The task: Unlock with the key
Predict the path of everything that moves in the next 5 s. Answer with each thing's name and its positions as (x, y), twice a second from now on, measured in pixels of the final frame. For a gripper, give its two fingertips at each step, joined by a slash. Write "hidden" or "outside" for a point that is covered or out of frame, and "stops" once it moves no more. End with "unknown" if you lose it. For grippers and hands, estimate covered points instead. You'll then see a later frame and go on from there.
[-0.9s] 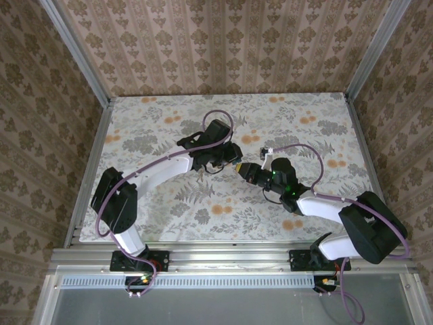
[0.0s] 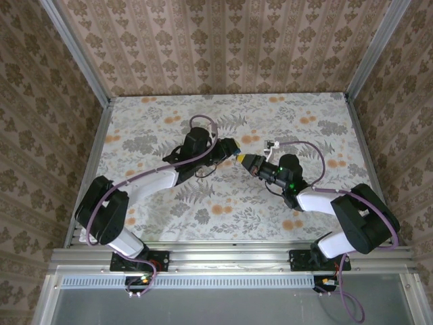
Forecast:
blue padlock: (236, 148) (234, 147) (227, 159) (228, 164) (232, 163) (235, 162) (240, 161) (238, 162) (234, 165) stops
silver keys on a ring: (237, 159) (236, 159) (229, 169) (230, 173) (235, 172) (238, 171) (243, 170) (244, 172) (242, 174) stops
robot's left gripper: (234, 150)/(238, 147) (232, 149)/(236, 146) (225, 160)/(229, 156) (227, 165)/(232, 161) (232, 166)/(237, 161) (235, 166)/(240, 161) (231, 163)/(238, 154) (221, 156)/(230, 150) (216, 164)/(226, 162) (216, 163)/(223, 161) (195, 165)/(204, 160)
robot's right gripper: (238, 158)/(238, 158) (237, 158)/(238, 158) (244, 165)/(250, 166) (235, 174)/(243, 174) (234, 170)/(241, 170) (237, 167)/(239, 167) (240, 167)/(242, 167) (242, 170)/(244, 170) (237, 171)/(238, 171) stops

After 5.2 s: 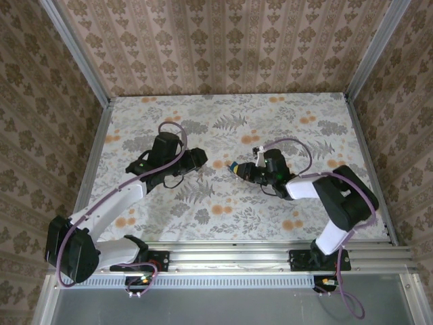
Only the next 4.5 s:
robot's left gripper: (196, 163)/(205, 158) (202, 160)/(211, 156) (204, 161)/(213, 156) (203, 163)/(213, 158) (183, 170)/(202, 159) (141, 169)/(165, 160) (118, 170)/(141, 164) (118, 163)/(142, 158) (125, 155)/(148, 152) (126, 155)/(149, 153)
robot's right gripper: (235, 169)/(237, 170) (230, 164)/(231, 165) (232, 167)/(235, 169) (238, 169)/(248, 174) (249, 168)/(268, 174) (269, 159)/(293, 163) (295, 143)/(321, 148) (305, 151)/(330, 158) (295, 151)/(319, 154) (292, 151)/(316, 153)

